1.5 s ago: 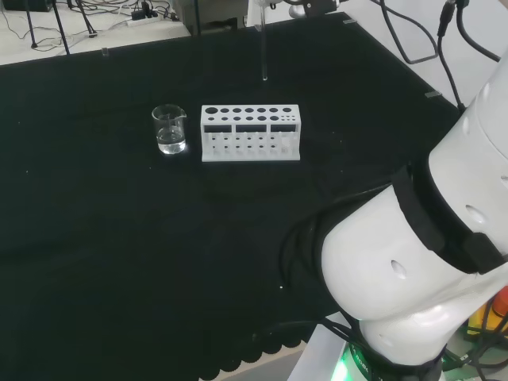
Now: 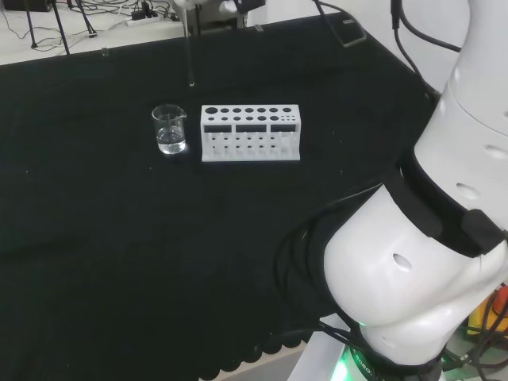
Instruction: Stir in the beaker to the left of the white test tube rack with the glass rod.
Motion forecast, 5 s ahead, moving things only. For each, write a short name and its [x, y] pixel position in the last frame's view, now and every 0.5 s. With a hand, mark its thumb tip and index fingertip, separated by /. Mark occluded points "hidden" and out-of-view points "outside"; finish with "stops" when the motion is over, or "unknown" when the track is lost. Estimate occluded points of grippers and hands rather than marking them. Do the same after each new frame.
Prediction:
clear glass rod: [187, 40] [166, 49] [153, 57] [157, 71] [162, 85] [163, 92] [166, 95] [167, 96] [159, 97] stops
five-fingered robot hand: [187, 2]/[182, 3] [164, 8]/[160, 12] [150, 17]/[147, 22] [154, 30]/[151, 36] [160, 45]/[158, 52] [163, 52]/[159, 59] [166, 55]/[163, 62] [167, 56]/[163, 63] [159, 56]/[155, 63] stops

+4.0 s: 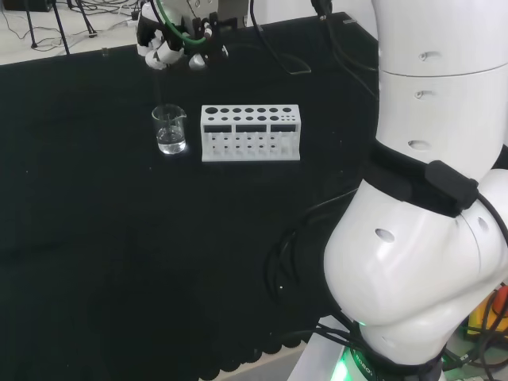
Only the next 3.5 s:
clear glass rod: [159, 97] [158, 97] [157, 97] [156, 98] [174, 100] [155, 102] [164, 97] [175, 95]
five-fingered robot hand: [159, 56]/[155, 63] [157, 56]/[153, 63] [155, 57]/[152, 64] [153, 57]/[150, 64] [174, 60]/[170, 67] [151, 62]/[147, 69] [162, 56]/[158, 63] [175, 55]/[171, 62]

